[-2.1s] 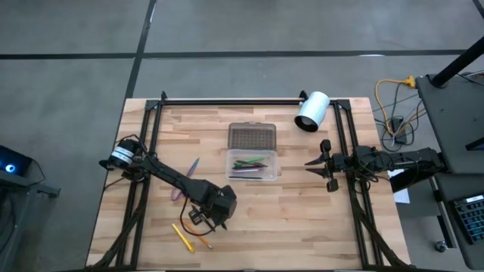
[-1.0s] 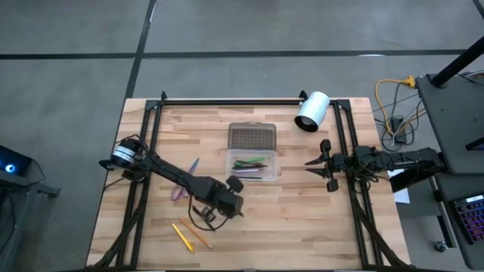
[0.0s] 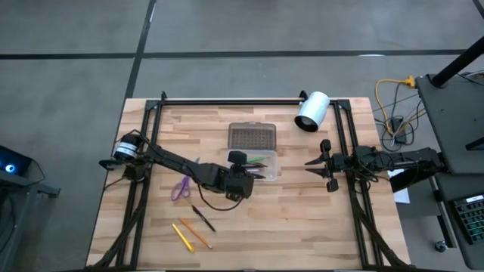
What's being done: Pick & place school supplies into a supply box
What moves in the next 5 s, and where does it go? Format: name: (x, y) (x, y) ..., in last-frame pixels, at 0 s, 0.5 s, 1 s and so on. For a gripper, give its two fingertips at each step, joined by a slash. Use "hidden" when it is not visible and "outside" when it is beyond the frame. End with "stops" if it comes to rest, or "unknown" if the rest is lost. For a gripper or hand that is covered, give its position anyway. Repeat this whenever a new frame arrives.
robot's left gripper: (246, 170)/(246, 170) (246, 167)/(246, 168) (242, 163)/(242, 164) (246, 161)/(246, 165) (243, 170)/(242, 174) (237, 187)/(236, 191) (223, 204)/(221, 207) (213, 215)/(211, 218) (206, 220)/(204, 223) stops

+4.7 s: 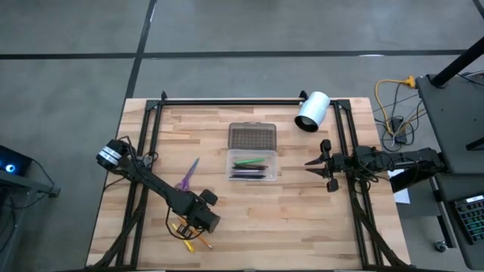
black pen: hidden (205, 217) (219, 206) (232, 194) (243, 182) (248, 176) (249, 173) (250, 170) stops
robot's left gripper: (205, 218)/(203, 222) (205, 220)/(204, 221) (217, 214)/(216, 214) (233, 194)/(233, 194) (244, 179)/(244, 180) (249, 174)/(249, 174) (248, 173)/(248, 174) (252, 169)/(252, 170) (252, 163)/(252, 164) stops

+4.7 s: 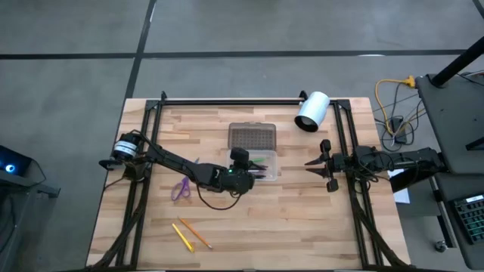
robot's left gripper: (251, 161)/(251, 162) (251, 161)/(251, 162) (251, 161)/(251, 162) (249, 164)/(248, 166) (245, 178)/(245, 180) (230, 195)/(229, 197) (222, 205)/(221, 207) (224, 222)/(223, 224) (217, 236)/(216, 238) (213, 245)/(212, 247) (212, 247)/(209, 251)

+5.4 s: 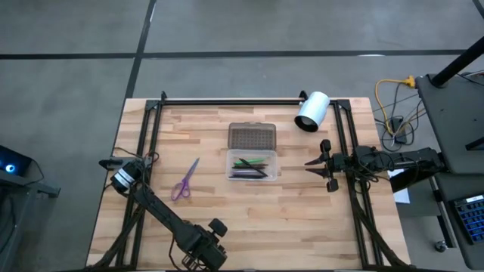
orange pencil: hidden hidden hidden hidden (213, 218) (228, 196) (236, 180) (250, 177) (252, 167) (252, 162) (252, 163)
robot's left gripper: (212, 247)/(209, 251) (214, 248)/(211, 252) (212, 250)/(212, 250) (214, 248)/(214, 248) (225, 230)/(225, 230) (243, 205)/(243, 205) (255, 190)/(255, 190) (265, 190)/(265, 190) (267, 175)/(267, 175) (269, 167)/(269, 167) (267, 164)/(267, 164)

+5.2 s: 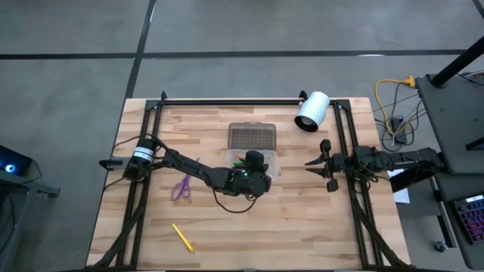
robot's left gripper: (267, 164)/(267, 165) (267, 164)/(267, 166) (265, 172)/(265, 174) (248, 182)/(248, 184) (238, 202)/(237, 204) (222, 220)/(221, 221) (201, 228)/(200, 229) (187, 239)/(186, 241) (183, 242)/(179, 245) stops

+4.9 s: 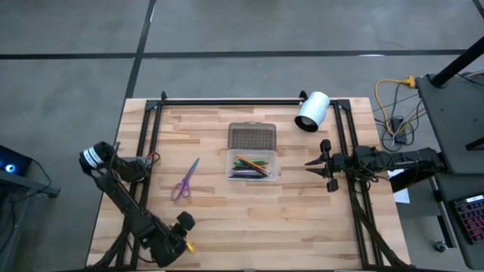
yellow marker: (183, 238) (183, 238) (183, 238) (183, 238) (182, 238) (185, 234) (199, 224) (214, 215) hidden hidden hidden
robot's left gripper: (186, 240)/(182, 244) (185, 240)/(182, 244) (186, 241)/(183, 245) (188, 242)/(184, 246) (185, 245)/(184, 246) (185, 242)/(185, 243) (201, 229)/(200, 229) (217, 217)/(217, 217) (221, 214)/(221, 214) (228, 216)/(223, 221) (224, 218)/(219, 223)

